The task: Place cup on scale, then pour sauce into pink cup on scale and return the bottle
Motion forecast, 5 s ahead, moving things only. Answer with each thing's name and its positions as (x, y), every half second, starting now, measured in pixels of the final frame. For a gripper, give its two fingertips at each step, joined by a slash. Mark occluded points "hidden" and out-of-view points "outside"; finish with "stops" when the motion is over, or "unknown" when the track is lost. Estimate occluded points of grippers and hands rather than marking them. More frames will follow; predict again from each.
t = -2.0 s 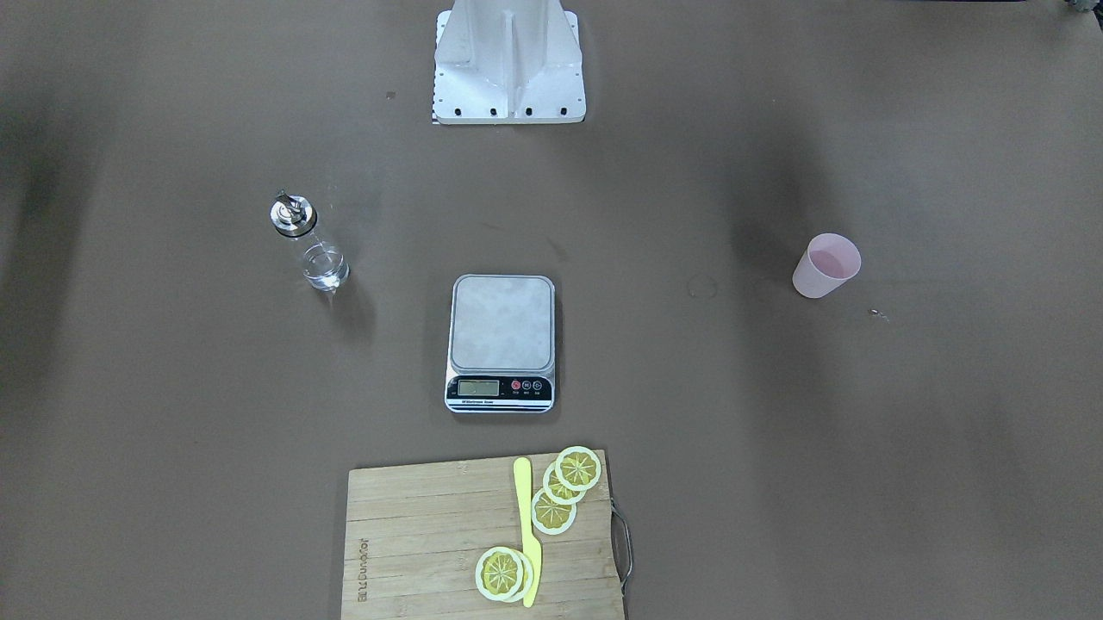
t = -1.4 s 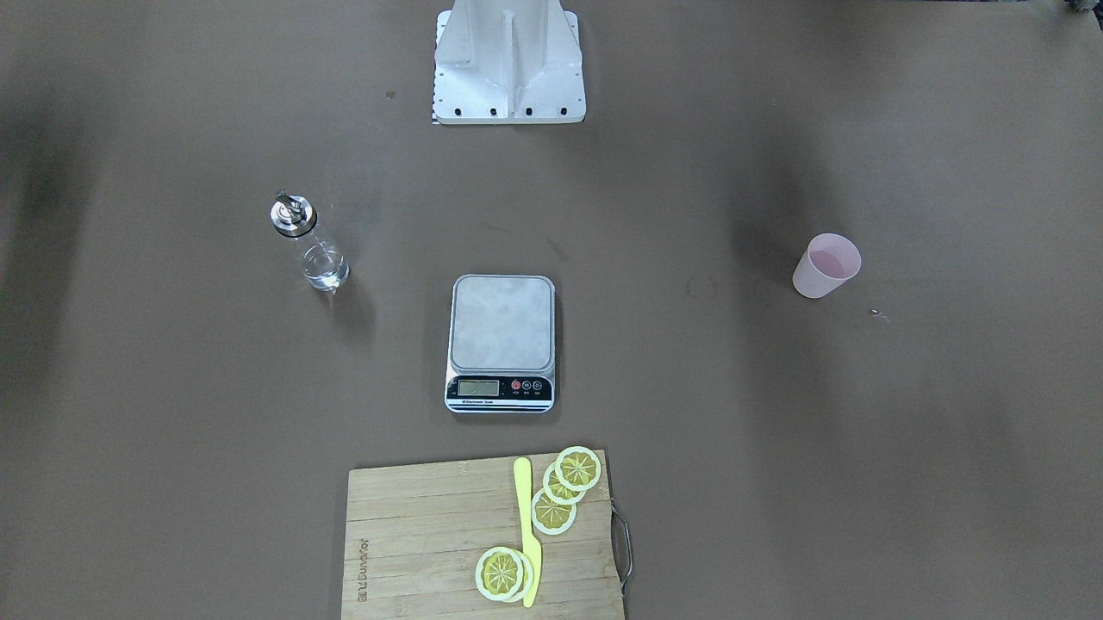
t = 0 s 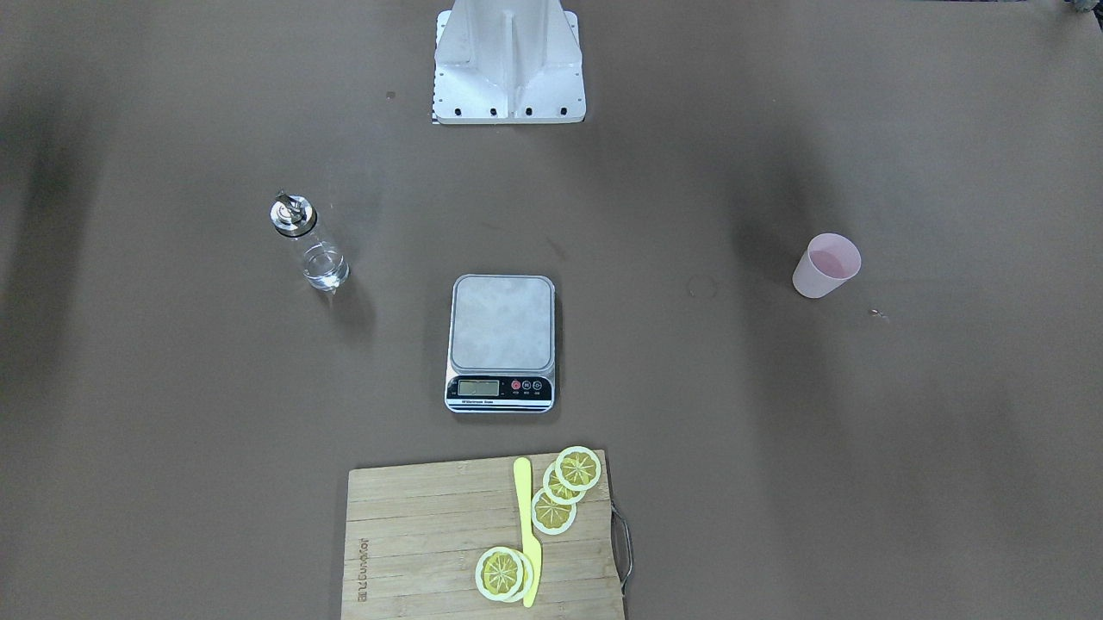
pink plastic cup: (827, 265) (827, 265) (827, 265) (827, 265) (827, 265) (827, 265) (827, 265) (827, 265) (739, 264) (649, 262) (559, 260)
robot's left gripper: outside outside outside outside/(1048, 256) (919, 276)/(859, 278) (905, 274)/(849, 276) (884, 263)/(831, 264) (866, 259)/(824, 260) (843, 255)/(842, 255) (782, 249)/(780, 249) (589, 245)/(587, 245)

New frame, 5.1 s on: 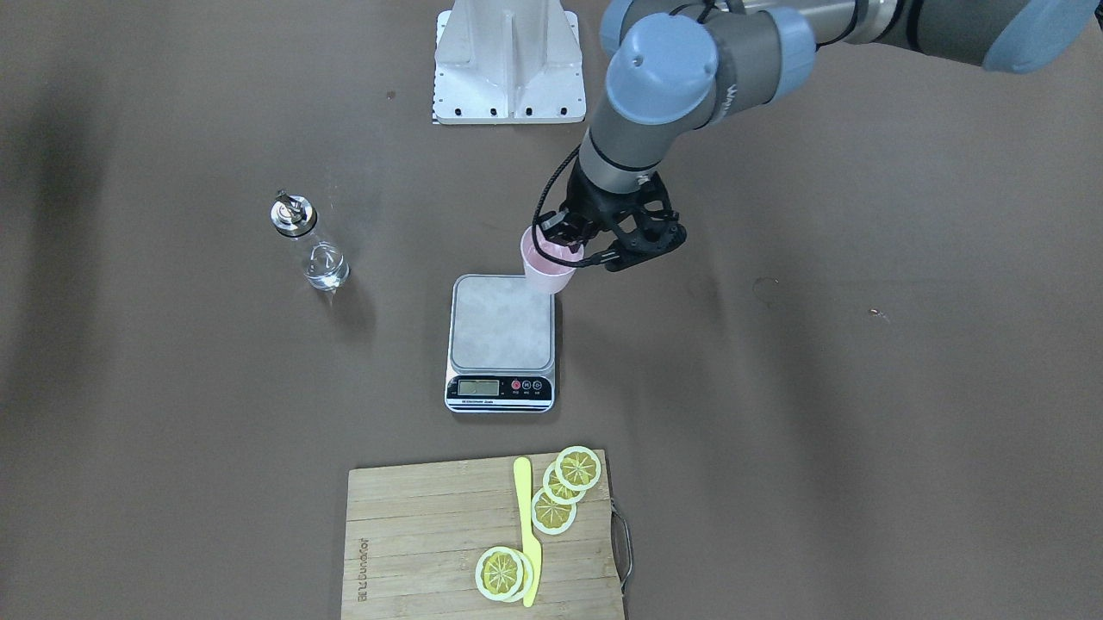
pink plastic cup: (550, 260) (527, 278) (503, 296) (495, 305) stops
robot's left gripper: (577, 247)/(576, 248) (530, 266)/(528, 267) (515, 286)/(513, 286) (519, 295)/(518, 296) (543, 290)/(513, 300) (608, 267)/(550, 286) (683, 254)/(626, 273) (709, 257)/(652, 275) (726, 254)/(670, 273) (729, 252)/(672, 270) (736, 255)/(680, 272)
robot's right gripper: outside outside outside outside outside outside (50, 119)/outside (91, 123)/(10, 157) (136, 134)/(57, 157) (208, 130)/(134, 147) (249, 133)/(180, 149)

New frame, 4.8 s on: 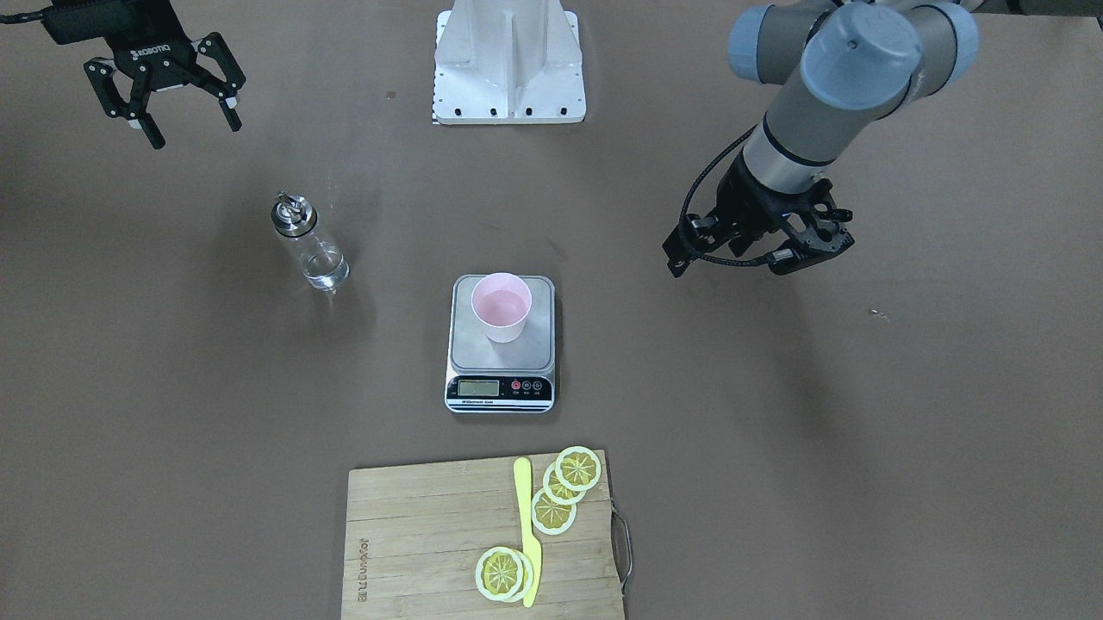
robot's left gripper: (731, 253)/(675, 271) (740, 256)/(683, 273) (742, 257)/(685, 276) (743, 261)/(687, 279) (746, 265)/(691, 284) (748, 268)/(692, 287) (747, 270)/(692, 289) (750, 273)/(694, 292) stops
robot's right gripper: (235, 130)/(164, 147) (267, 142)/(199, 158) (312, 168)/(248, 185) (327, 187)/(265, 202) (335, 196)/(273, 213) (333, 206)/(271, 223) (342, 219)/(280, 236) (341, 229)/(278, 246) (339, 233)/(278, 249) (343, 239)/(283, 255) (344, 243)/(286, 259)

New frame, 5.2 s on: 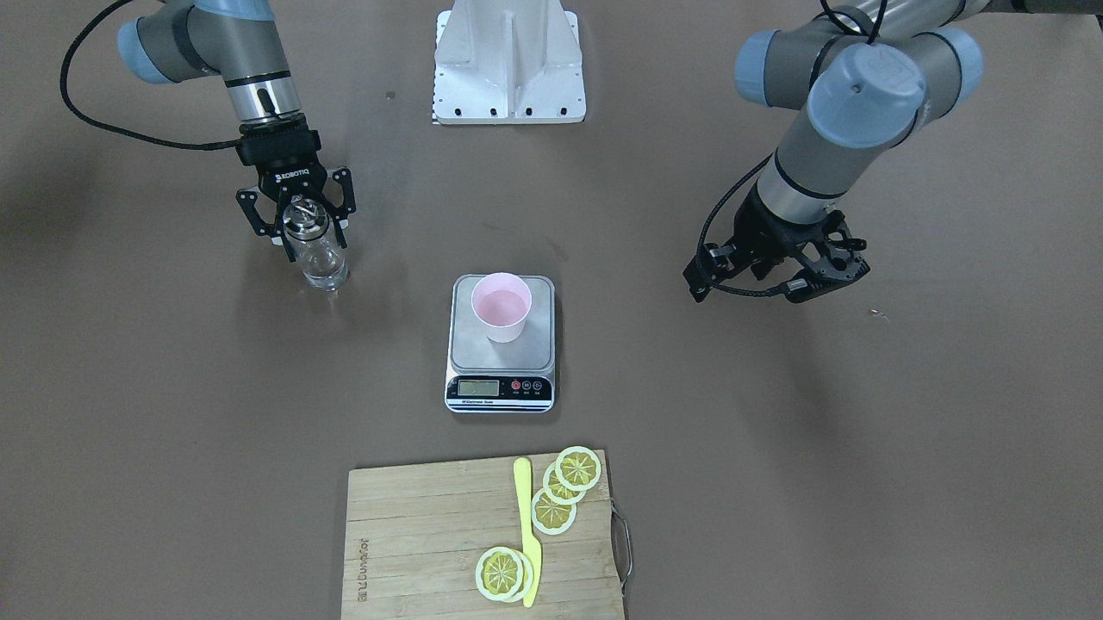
clear glass bottle with metal spout: (315, 245) (313, 248) (317, 257) (333, 278) (348, 300) (355, 314) (360, 326) (364, 333) (365, 331) (360, 323) (343, 305)
robot's left gripper: (753, 277)/(697, 296) (754, 277)/(698, 296) (814, 294)/(752, 308) (951, 312)/(880, 316) (1010, 322)/(936, 323) (1028, 324)/(953, 326) (1030, 327)/(957, 329) (1031, 337)/(959, 339) stops
robot's right gripper: (344, 246)/(293, 260) (333, 246)/(286, 261) (345, 256)/(295, 267) (361, 268)/(317, 275) (380, 297)/(349, 300) (365, 327)/(348, 328) (375, 342)/(369, 341) (372, 337)/(377, 334) (371, 335)/(380, 330) (376, 334)/(382, 328) (382, 334)/(368, 330)

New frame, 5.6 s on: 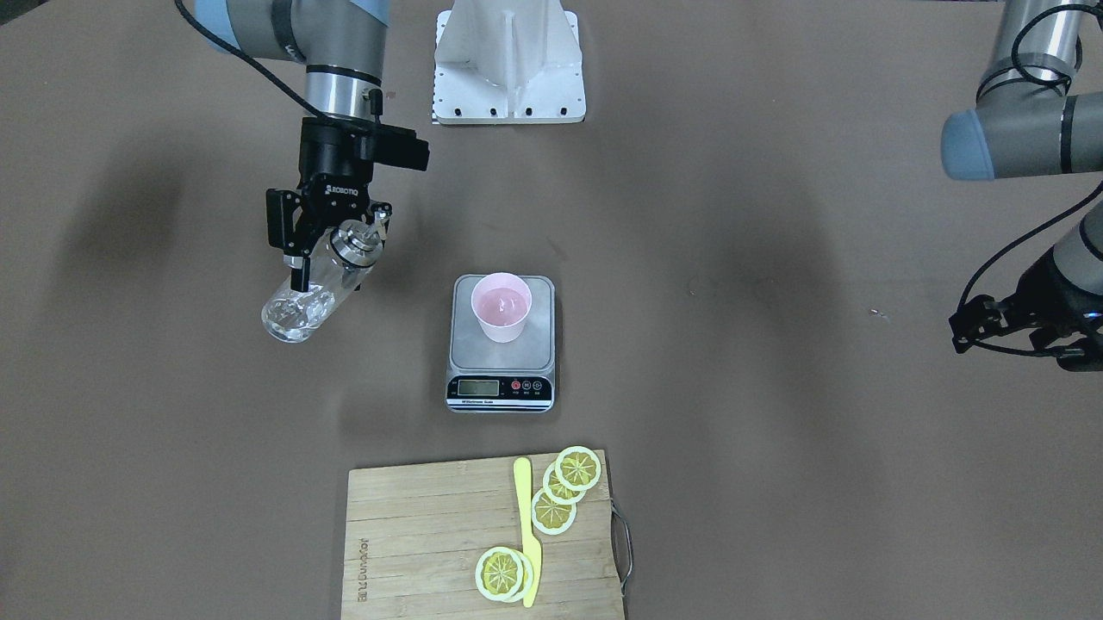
clear glass bottle with metal spout: (322, 282) (299, 293) (275, 304) (252, 314) (267, 319) (282, 322) (285, 320) stops
robot's right gripper: (349, 287)/(304, 289) (311, 269)/(255, 272) (289, 290)/(234, 297) (278, 319)/(225, 326) (298, 329)/(247, 337) (310, 326)/(260, 335) (313, 324)/(263, 333) (316, 325)/(266, 334) (317, 325)/(267, 334) (327, 316)/(256, 329) (326, 299)/(255, 315)

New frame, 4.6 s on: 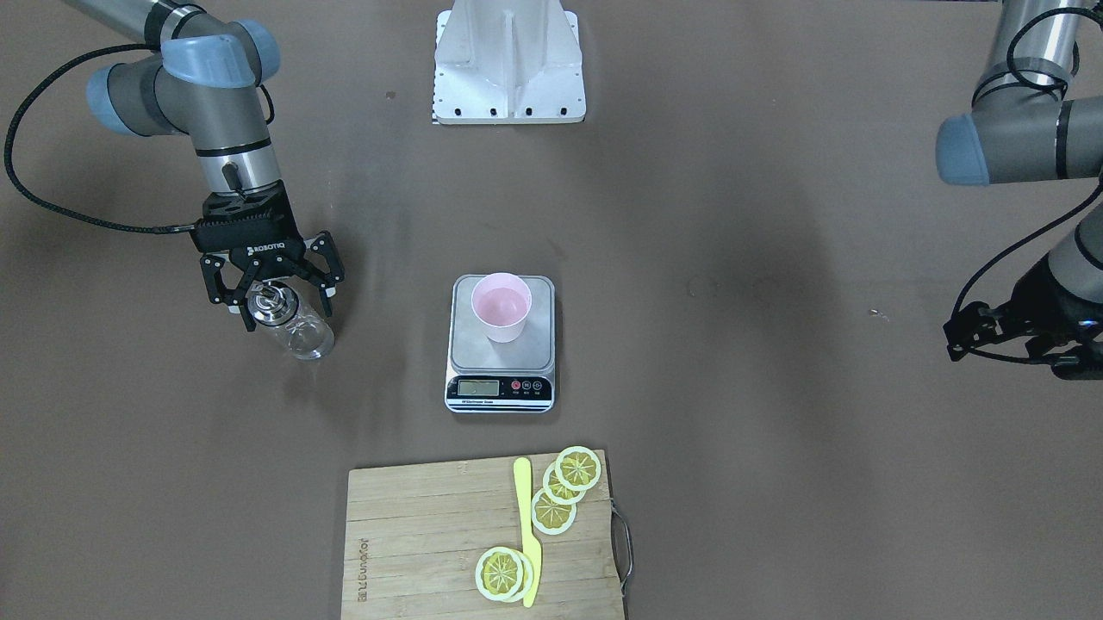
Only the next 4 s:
robot's left gripper: (1027, 353)/(953, 354) (1027, 353)/(953, 354) (1027, 353)/(954, 355) (1027, 353)/(954, 354) (1027, 352)/(953, 354) (1044, 352)/(969, 353) outside/(1041, 350) outside outside
robot's right gripper: (328, 314)/(257, 328) (321, 292)/(250, 308) (291, 258)/(219, 275) (212, 203)/(133, 222) (60, 206)/outside outside outside outside outside

